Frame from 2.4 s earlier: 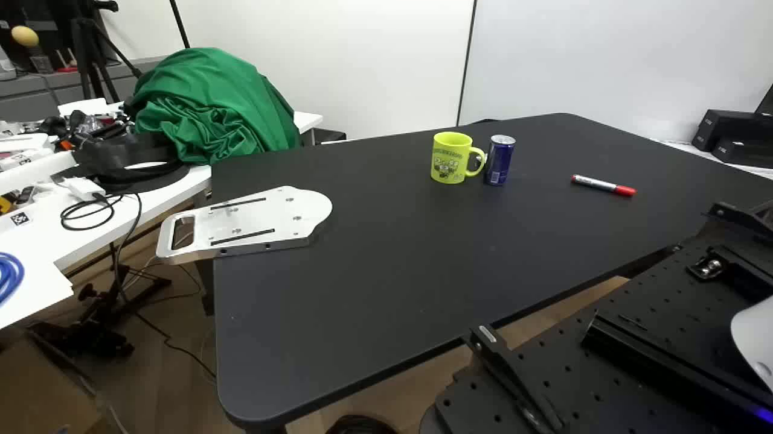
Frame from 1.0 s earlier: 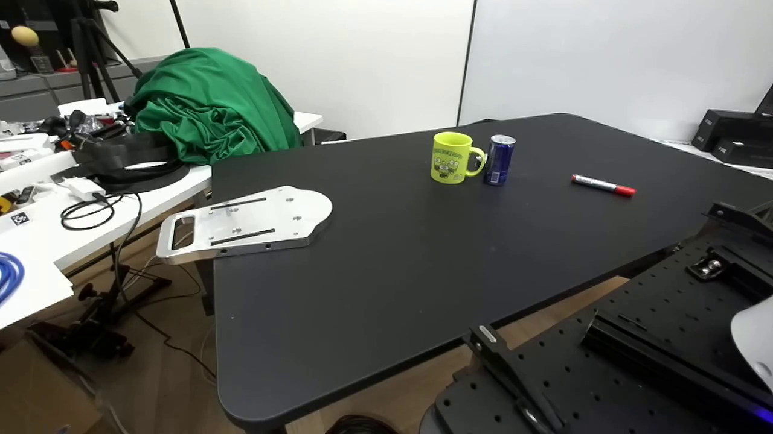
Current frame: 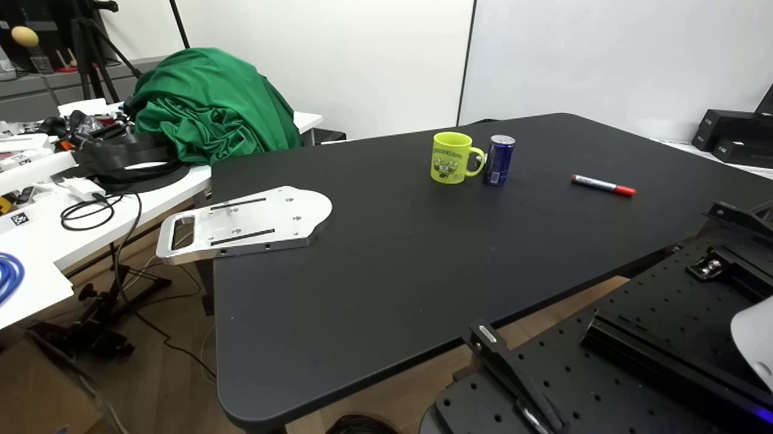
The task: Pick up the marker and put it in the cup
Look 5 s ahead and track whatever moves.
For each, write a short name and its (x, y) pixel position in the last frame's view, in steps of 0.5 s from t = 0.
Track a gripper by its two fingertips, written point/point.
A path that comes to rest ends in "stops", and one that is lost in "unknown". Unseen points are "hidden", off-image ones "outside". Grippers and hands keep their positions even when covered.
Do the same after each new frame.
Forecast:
gripper: outside outside outside outside outside (612, 64)/(608, 69) (608, 102)/(604, 109) (611, 108)/(607, 115) (609, 124)/(606, 132) (611, 152)/(607, 162) (601, 167)/(597, 179)

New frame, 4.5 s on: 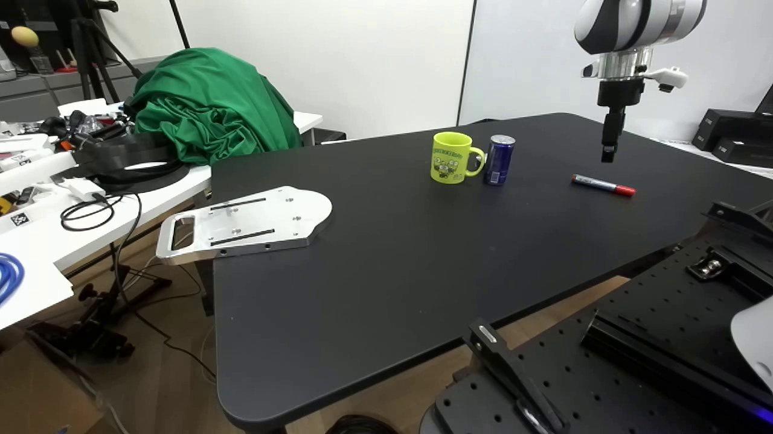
red-capped marker: (604, 186) (604, 186) (605, 185) (611, 180) (618, 164) (600, 140) (575, 114) (530, 93) (492, 83) (478, 97) (467, 105)
gripper: (611, 151)/(607, 160) (601, 166)/(597, 178) (597, 179)/(594, 186) (605, 180)/(602, 183) (612, 163)/(608, 163) (602, 147)/(596, 146) (570, 122)/(562, 118) (518, 86)/(510, 81) (490, 97)/(482, 92) (476, 110)/(469, 104) (465, 121)/(459, 115)

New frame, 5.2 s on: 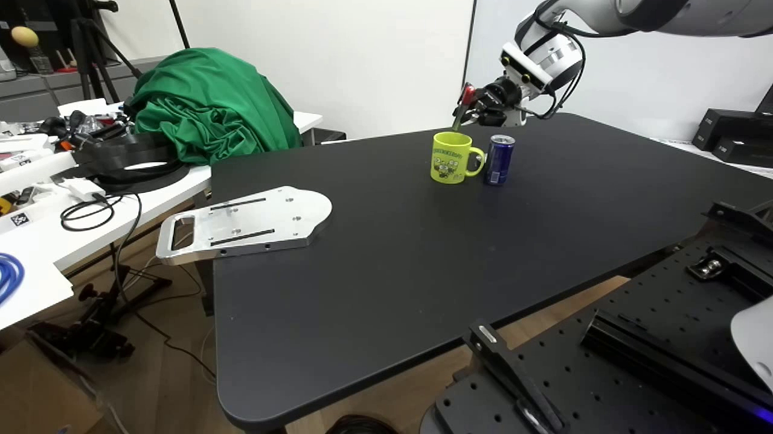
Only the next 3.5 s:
red-capped marker: (463, 108) (459, 110) (457, 112) (458, 118) (458, 127) (456, 138) (453, 149) (452, 154)
gripper: (462, 121)/(456, 116) (456, 121)/(450, 115) (457, 123)/(451, 118) (458, 131)/(452, 126) (460, 135)/(453, 130) (469, 133)/(449, 117) (475, 112)/(449, 89) (475, 105)/(449, 81)

